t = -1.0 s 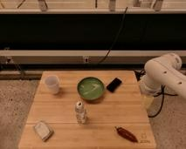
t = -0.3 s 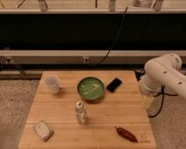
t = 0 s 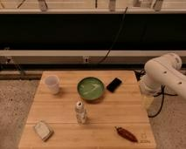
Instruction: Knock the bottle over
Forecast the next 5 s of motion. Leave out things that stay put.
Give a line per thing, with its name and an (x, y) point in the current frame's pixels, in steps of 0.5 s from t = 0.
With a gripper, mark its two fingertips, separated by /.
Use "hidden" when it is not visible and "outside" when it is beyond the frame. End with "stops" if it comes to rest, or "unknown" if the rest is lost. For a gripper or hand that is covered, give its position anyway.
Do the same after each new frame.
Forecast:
robot's right gripper: (144, 108)/(138, 87) (144, 108)/(138, 87) (137, 108)/(130, 87) (131, 110)/(123, 89) (125, 113)/(116, 92) (121, 116)/(112, 95) (118, 118)/(108, 97) (115, 119)/(105, 98) (110, 119)/(99, 100) (104, 114)/(100, 107) (96, 111)/(96, 110)

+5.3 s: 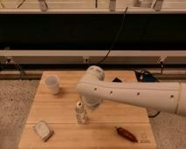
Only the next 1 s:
small white bottle: (81, 113) (80, 110) (79, 108)
robot's right gripper: (91, 112)/(90, 110) (82, 113)/(81, 111) (79, 113)/(78, 112)

